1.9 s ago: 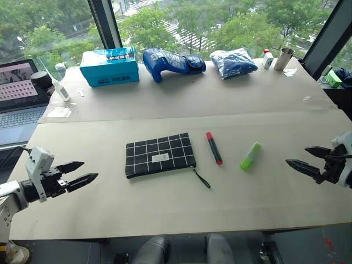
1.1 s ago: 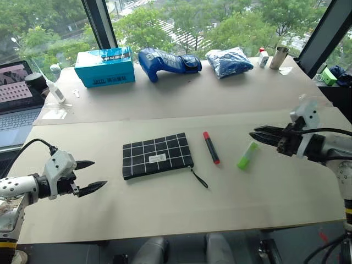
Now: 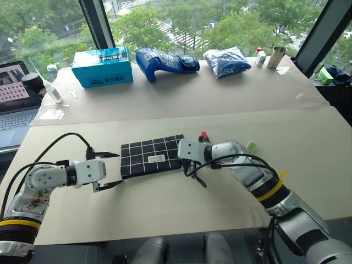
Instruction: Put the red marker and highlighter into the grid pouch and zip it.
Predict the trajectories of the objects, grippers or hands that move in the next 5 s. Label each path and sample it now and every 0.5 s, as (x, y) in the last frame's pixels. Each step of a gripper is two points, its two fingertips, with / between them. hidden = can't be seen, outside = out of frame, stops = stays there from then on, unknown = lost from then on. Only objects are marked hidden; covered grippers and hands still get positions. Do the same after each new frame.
black grid pouch: (157, 157) (158, 156) (158, 157) (159, 154) (160, 150) (162, 142) (164, 137) (165, 134) (166, 135) (167, 134) (165, 137)
left gripper: (120, 156)/(124, 180) (127, 145)/(127, 172) (136, 152)/(137, 178) (135, 153)/(136, 171) (134, 155)/(134, 161) (135, 149)/(136, 152) (137, 144)/(138, 147) (138, 142)/(139, 144) (140, 143)/(140, 146) (144, 142)/(145, 145) (148, 150)/(149, 152)
right gripper: (178, 158)/(177, 160) (180, 158)/(179, 161) (180, 158)/(179, 161) (181, 157)/(180, 160) (184, 152)/(183, 155) (197, 128)/(190, 133) (202, 133)/(193, 142) (204, 139)/(193, 148) (199, 137)/(190, 145) (188, 141)/(187, 143) (183, 139)/(181, 140)

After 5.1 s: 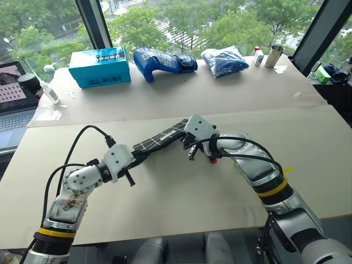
black grid pouch: (165, 137) (174, 140) (176, 139) (173, 136) (170, 133) (171, 132) (170, 133) (170, 133) (170, 133) stops
green highlighter: (246, 155) (246, 155) (246, 155) (246, 155) (246, 155) (244, 154) (244, 154) (215, 116) (201, 122) (201, 128) (208, 131)
left gripper: (149, 151)/(150, 153) (151, 150)/(152, 153) (151, 149)/(152, 151) (149, 146)/(150, 148) stops
right gripper: (182, 138)/(180, 140) (166, 153)/(164, 155) (166, 153)/(164, 156) (199, 145)/(196, 149) (232, 138)/(228, 141) (243, 145)/(238, 147) (242, 152)/(237, 154) (216, 117)/(212, 123) (202, 117)/(199, 128) (202, 122)/(202, 133) (208, 125)/(208, 136)

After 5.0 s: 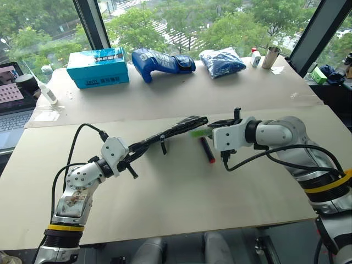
black grid pouch: (172, 131) (173, 135) (173, 135) (173, 135) (174, 138) (176, 140) (176, 135) (174, 134) stops
red and black marker: (207, 147) (207, 147) (207, 147) (207, 147) (207, 147) (207, 147) (207, 147) (207, 147) (207, 147) (206, 144) (206, 138)
left gripper: (148, 144)/(149, 146) (149, 148)/(150, 151) (150, 148)/(150, 151) (150, 149)/(151, 152) (152, 150)/(153, 153) (154, 152)/(154, 155) (153, 145)/(153, 148) (149, 142)/(150, 145) stops
right gripper: (208, 125)/(208, 136) (209, 122)/(210, 134) (209, 124)/(209, 135) (208, 126)/(208, 137) (193, 131)/(193, 142) (179, 136)/(177, 148) (202, 110)/(199, 132) (225, 126)/(215, 141) (210, 138)/(205, 152) (207, 138)/(205, 151) (209, 133)/(208, 143)

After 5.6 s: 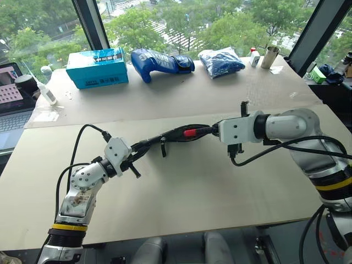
black grid pouch: (174, 135) (176, 136) (177, 138) (177, 138) (178, 138) (179, 137) (180, 137) (183, 140) (187, 141) (190, 146) (186, 153)
red and black marker: (205, 131) (190, 136) hidden hidden hidden hidden hidden hidden hidden hidden hidden
left gripper: (150, 143)/(150, 146) (153, 145)/(153, 148) (154, 146)/(154, 148) (153, 145)/(154, 148) (154, 145)/(155, 147) (155, 144)/(156, 147) (157, 146)/(157, 149) (158, 146)/(159, 149) (161, 147)/(162, 149) (160, 148)/(162, 155) (145, 155)/(152, 177)
right gripper: (212, 126)/(212, 134) (190, 130)/(190, 139) (182, 136)/(179, 149) (211, 154)/(207, 172) (186, 148)/(181, 163) (166, 145)/(161, 155) (185, 148)/(183, 150) (217, 144)/(214, 150) (231, 141)/(225, 153) (260, 144)/(254, 156) (257, 146)/(249, 157)

